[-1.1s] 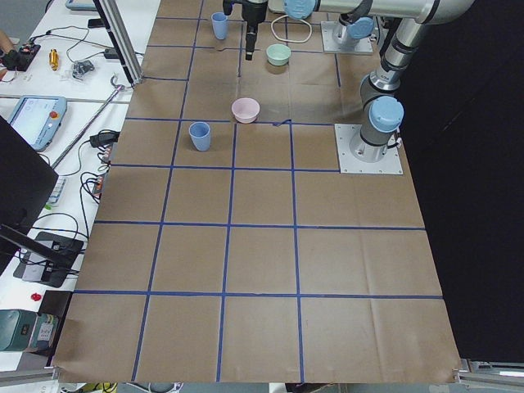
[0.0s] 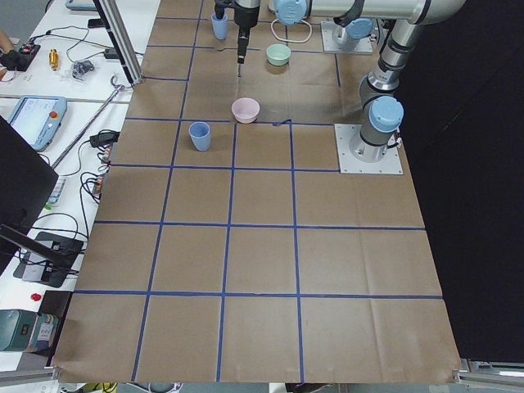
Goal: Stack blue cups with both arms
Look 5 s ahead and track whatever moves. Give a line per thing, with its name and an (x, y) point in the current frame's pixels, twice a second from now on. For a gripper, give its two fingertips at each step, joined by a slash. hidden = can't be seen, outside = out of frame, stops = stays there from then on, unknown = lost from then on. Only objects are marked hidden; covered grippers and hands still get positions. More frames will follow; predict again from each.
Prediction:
blue cup: (200, 136) (200, 136) (200, 136) (200, 136) (199, 136) (198, 129) (198, 110) (197, 92) (201, 84) (205, 76) (207, 73)
blue cup: (219, 25) (219, 25) (219, 25) (219, 25) (219, 25) (220, 24) (220, 22) (220, 20) (219, 17) stops
right gripper: (241, 64)/(241, 61) (214, 89)/(214, 86) (194, 112)/(194, 109) (193, 127)/(194, 123) (196, 131)/(196, 126) (197, 124)/(197, 120) (197, 106)/(197, 102) (197, 87)/(197, 84) (203, 80)/(203, 76) (209, 72)/(209, 68) (213, 64)/(213, 60)
left gripper: outside outside outside outside outside (219, 19)/(219, 16) (220, 17)/(220, 13) (220, 14)/(220, 11) (219, 11)/(219, 8) stops

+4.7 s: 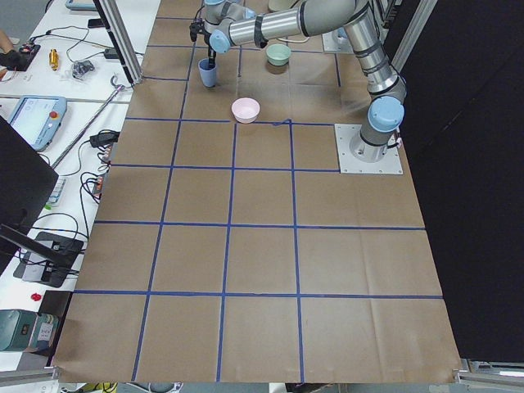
blue cup: (218, 13) (216, 14) (215, 16) (214, 17) (211, 28) (209, 42) (206, 49) (205, 55) (206, 61) stops
right gripper: (211, 69)/(211, 65) (214, 60)/(214, 56) (217, 51)/(217, 48) (221, 42)/(221, 39) (231, 47)/(231, 43) (243, 53)/(243, 50) (246, 55)/(246, 52) stops
left gripper: (218, 7)/(218, 4) (216, 8)/(216, 5) (215, 9)/(215, 6) (214, 10)/(214, 7) (212, 21)/(212, 18) (210, 34)/(210, 31) (207, 42)/(207, 39) (205, 41)/(205, 38) (205, 36)/(204, 33) outside outside

